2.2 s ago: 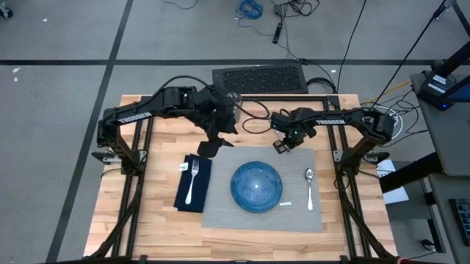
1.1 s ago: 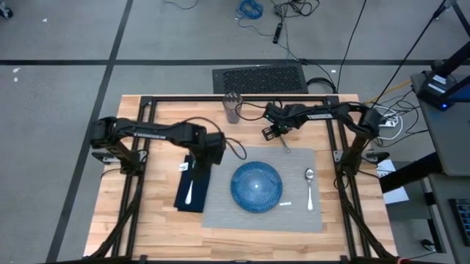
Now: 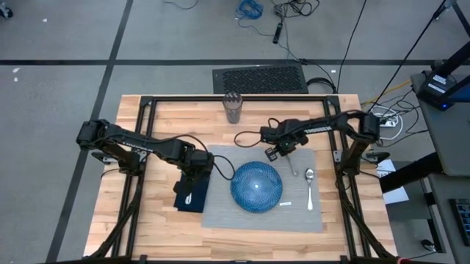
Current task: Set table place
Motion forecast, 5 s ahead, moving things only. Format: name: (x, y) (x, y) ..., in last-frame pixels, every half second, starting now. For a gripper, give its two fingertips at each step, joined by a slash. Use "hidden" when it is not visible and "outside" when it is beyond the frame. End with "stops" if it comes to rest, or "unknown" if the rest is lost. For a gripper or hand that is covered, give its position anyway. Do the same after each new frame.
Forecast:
silver table knife: (286, 153) (287, 166) (287, 168) (284, 169) (283, 171) (284, 173) (287, 180) (289, 187) (287, 189) stops
robot's right gripper: (285, 152)/(285, 152) (287, 163)/(287, 163) (284, 168)/(284, 168) (286, 167)/(286, 167) (284, 173)/(290, 171) (287, 179)/(290, 178) (290, 187)/(290, 187) (292, 195)/(293, 195) (289, 197)/(289, 197) (288, 193)/(288, 193) (287, 192)/(288, 191)

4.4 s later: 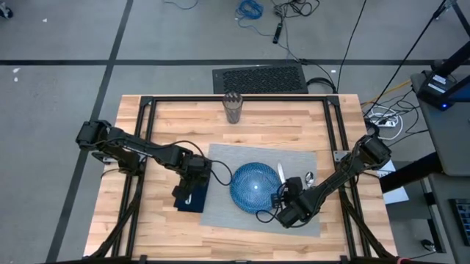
silver spoon: (309, 192) (309, 192) (309, 192) (309, 192) (310, 190) (312, 187) (314, 183) stops
robot's right gripper: (287, 194)/(287, 194) (289, 194)/(290, 194) (283, 189)/(283, 189) (276, 185)/(276, 185) (278, 183)/(278, 183) (281, 181)/(281, 181) (282, 176)/(282, 176) (280, 174)/(280, 174) (281, 171)/(281, 171) (284, 172)/(284, 172) (287, 173)/(287, 173)

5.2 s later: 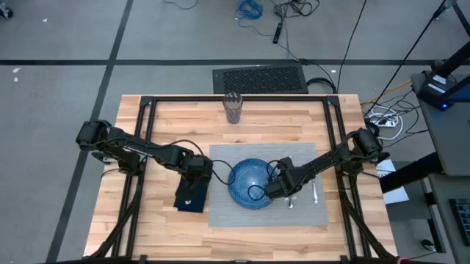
robot's left gripper: (203, 181)/(199, 189) (203, 181)/(199, 189) (203, 181)/(199, 189) (203, 181)/(199, 189) (199, 176)/(195, 184) (201, 175)/(198, 184) (208, 168)/(206, 177) (197, 140)/(198, 150) (191, 134)/(193, 143) (191, 141)/(192, 149) (190, 139)/(192, 148)
robot's right gripper: (289, 174)/(289, 174) (288, 174)/(288, 174) (288, 173)/(288, 173) (285, 170)/(285, 170) (274, 177)/(274, 177) (265, 173)/(265, 173) (258, 162)/(258, 162) (257, 154)/(257, 154) (257, 133)/(257, 133) (252, 120)/(252, 114) (238, 118)/(236, 109)

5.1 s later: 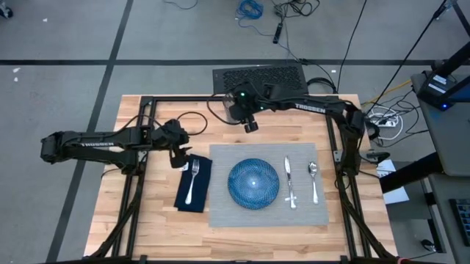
translucent drinking glass: (233, 108) (233, 108) (233, 108) (234, 107) (239, 103) (250, 106) (261, 108) (272, 111) (281, 115) (290, 119) (294, 122)
robot's right gripper: (236, 117)/(233, 109) (235, 119)/(233, 111) (237, 118)/(234, 111) (236, 114)/(234, 108) (240, 111)/(240, 111) (255, 115)/(255, 115) (268, 118)/(268, 118) (267, 116)/(267, 116) (278, 115)/(278, 115) (293, 125)/(293, 125) (295, 127)/(295, 127)

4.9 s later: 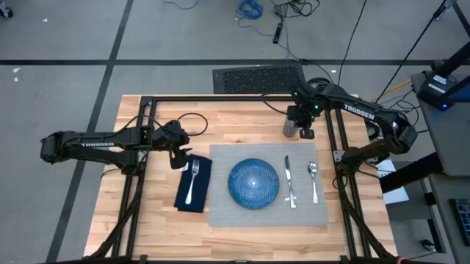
robot's left gripper: (190, 140)/(192, 149) (190, 140)/(192, 149) (190, 140)/(192, 149) (190, 140)/(192, 149) (190, 140)/(192, 149) (195, 128)/(197, 137) (188, 125)/(191, 135) (189, 131)/(191, 140) (186, 124)/(190, 132) (194, 134)/(194, 143) (194, 137)/(194, 147)
robot's right gripper: (295, 127)/(295, 127) (295, 128)/(295, 127) (295, 129)/(295, 125) (296, 129)/(296, 123) (299, 115)/(300, 108) (310, 121)/(311, 112) (297, 134)/(297, 126) (289, 138)/(290, 131) (289, 137)/(290, 130) (289, 150)/(289, 145) (290, 150)/(290, 147)

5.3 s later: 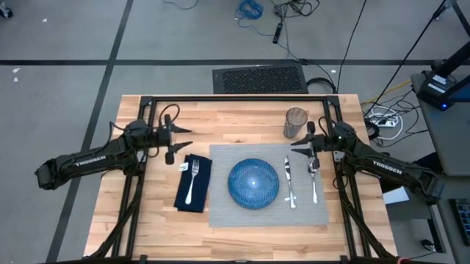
robot's left gripper: (193, 134)/(194, 144) (192, 130)/(194, 139) (180, 119)/(185, 127) (174, 121)/(179, 129) (179, 134)/(182, 142) stops

